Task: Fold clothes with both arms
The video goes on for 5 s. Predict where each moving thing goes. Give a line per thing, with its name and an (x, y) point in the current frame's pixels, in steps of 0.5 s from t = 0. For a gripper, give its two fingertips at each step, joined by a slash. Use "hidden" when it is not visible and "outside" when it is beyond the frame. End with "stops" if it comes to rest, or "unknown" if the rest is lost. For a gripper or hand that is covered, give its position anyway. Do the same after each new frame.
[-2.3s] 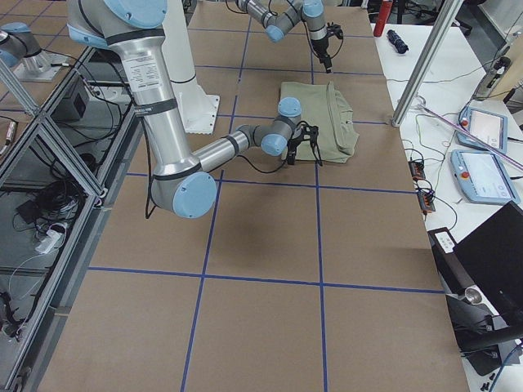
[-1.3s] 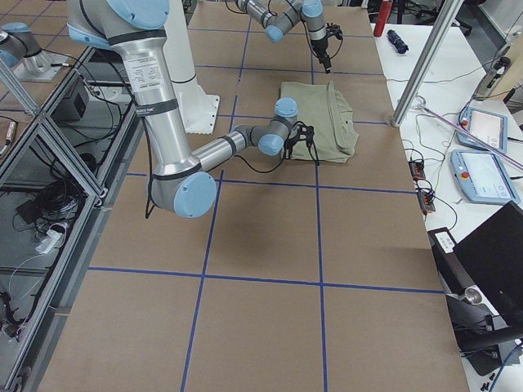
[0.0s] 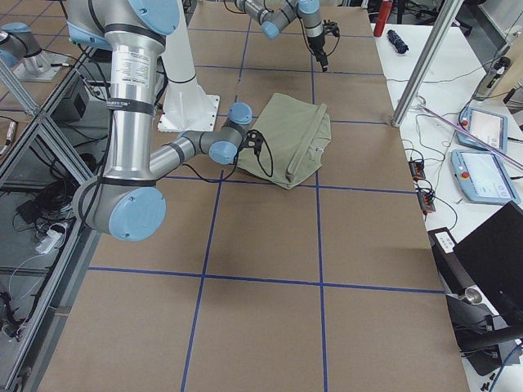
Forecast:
olive green shirt: (287, 140) (274, 144) (261, 148) (248, 152) (247, 152) (247, 152) (247, 152) (247, 152) (251, 149) (257, 145) (271, 137)
robot's left gripper: (318, 62)/(324, 71) (319, 61)/(324, 71) (316, 63)/(321, 72) (289, 79)/(293, 88) (257, 97)/(262, 105) (255, 102)/(260, 110) (255, 103)/(260, 111) (256, 104)/(260, 111) (257, 108)/(258, 109) (269, 103)/(269, 104) (291, 94)/(291, 94)
robot's right gripper: (235, 160)/(235, 161) (193, 158)/(193, 159) (186, 146)/(186, 153) (219, 130)/(217, 151) (240, 129)/(237, 150) (243, 130)/(240, 151) (244, 131)/(240, 152) (244, 131)/(240, 152) (245, 133)/(241, 154) (246, 133)/(242, 153) (249, 133)/(245, 153)

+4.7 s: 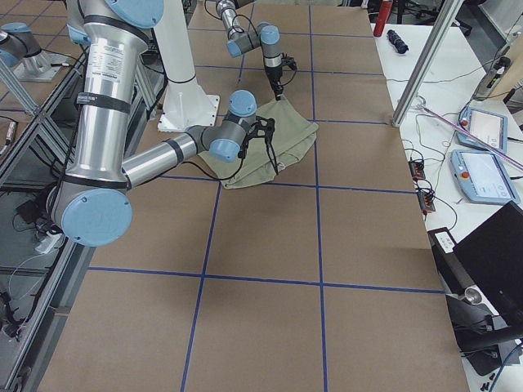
olive green shirt: (259, 144) (276, 134) (293, 124) (301, 122) (306, 122) stops
robot's left gripper: (275, 100)/(276, 101) (297, 91)/(297, 92) (320, 87)/(320, 87) (346, 96)/(347, 96) (356, 98)/(357, 100) (354, 88)/(358, 96) (338, 77)/(341, 84) (320, 67)/(323, 74) (315, 63)/(317, 70) stops
robot's right gripper: (247, 133)/(243, 154) (250, 132)/(246, 152) (251, 132)/(247, 153) (251, 132)/(247, 153) (251, 132)/(247, 153) (253, 132)/(250, 153) (262, 131)/(260, 151) (267, 112)/(269, 129) (264, 115)/(268, 128) (261, 119)/(266, 131) (259, 123)/(262, 129)

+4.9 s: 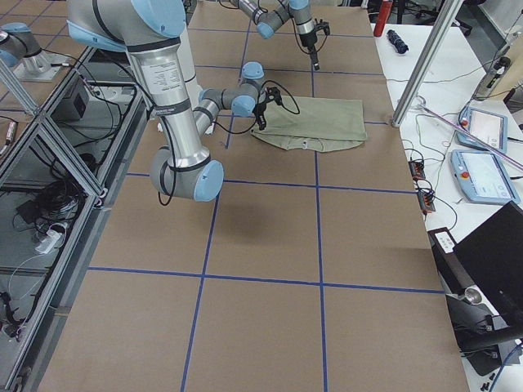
robot's left gripper: (315, 63)/(317, 70) (314, 63)/(316, 71) (313, 64)/(315, 72) (313, 65)/(315, 72) (312, 66)/(314, 73) (311, 67)/(313, 74) (310, 68)/(312, 76) (297, 78)/(299, 85) (267, 93)/(272, 99) (256, 99)/(263, 105) (253, 99)/(260, 106)
robot's right gripper: (259, 123)/(262, 129) (259, 124)/(262, 130) (260, 126)/(262, 130) (260, 129)/(260, 129) (257, 133)/(257, 134) (249, 148)/(249, 148) (249, 143)/(250, 144) (254, 130)/(258, 144) (257, 125)/(261, 141) stops

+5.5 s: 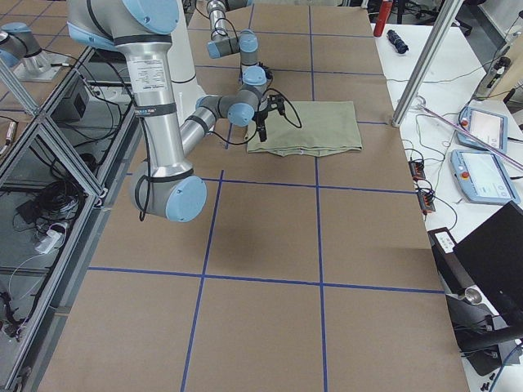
robot's right gripper: (258, 124)/(263, 141) (259, 125)/(263, 141) (259, 125)/(263, 141) (259, 125)/(263, 141) (259, 125)/(263, 141) (255, 123)/(255, 140) (251, 123)/(243, 137) (251, 131)/(241, 144) (252, 134)/(242, 146) (250, 135)/(240, 147) (249, 137)/(239, 149)

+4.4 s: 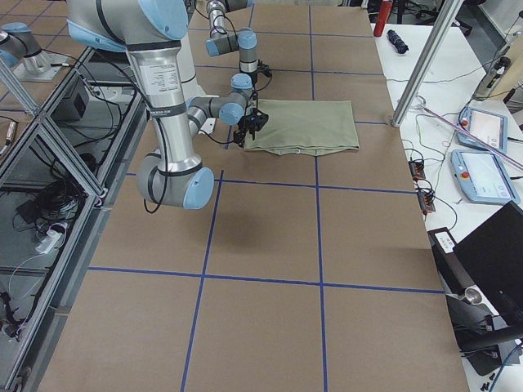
olive green shirt: (302, 127) (302, 127) (302, 127) (302, 127) (302, 127) (301, 126) (288, 123) (278, 120) (280, 120) (282, 120) (285, 121)
robot's left gripper: (250, 106)/(251, 107) (250, 106)/(251, 107) (250, 106)/(251, 107) (250, 106)/(251, 107) (250, 106)/(251, 107) (250, 105)/(250, 105) (241, 94)/(241, 95) (227, 81)/(227, 82) (232, 78)/(232, 78) (257, 79)/(257, 80) (273, 82)/(274, 83)
robot's right gripper: (250, 135)/(240, 147) (249, 137)/(239, 148) (249, 138)/(240, 148) (247, 140)/(242, 146) (248, 136)/(247, 137) (249, 132)/(248, 132) (241, 121)/(240, 121) (224, 108)/(224, 109) (233, 107)/(233, 108) (260, 106)/(260, 107) (281, 113)/(280, 113)

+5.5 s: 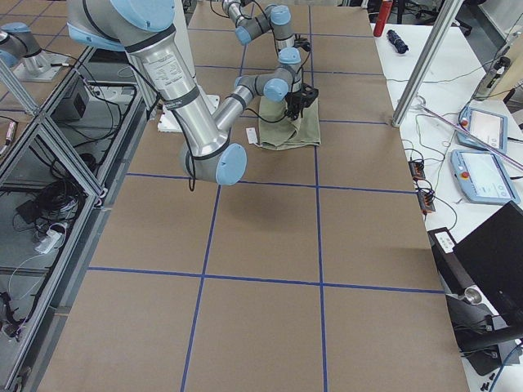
robot's left gripper: (297, 84)/(298, 85) (316, 70)/(321, 78) (318, 58)/(322, 67) (325, 24)/(323, 33) outside/(310, 6) outside outside/(290, 1) outside/(287, 2) outside/(286, 1) stops
robot's right gripper: (301, 121)/(300, 122) (321, 124)/(314, 135) (335, 125)/(328, 141) (352, 171)/(355, 191) (329, 231)/(338, 256) (303, 250)/(311, 277) (294, 257)/(298, 286) (291, 259)/(295, 288) (284, 258)/(285, 288) (276, 256)/(277, 286) (276, 256)/(277, 286)

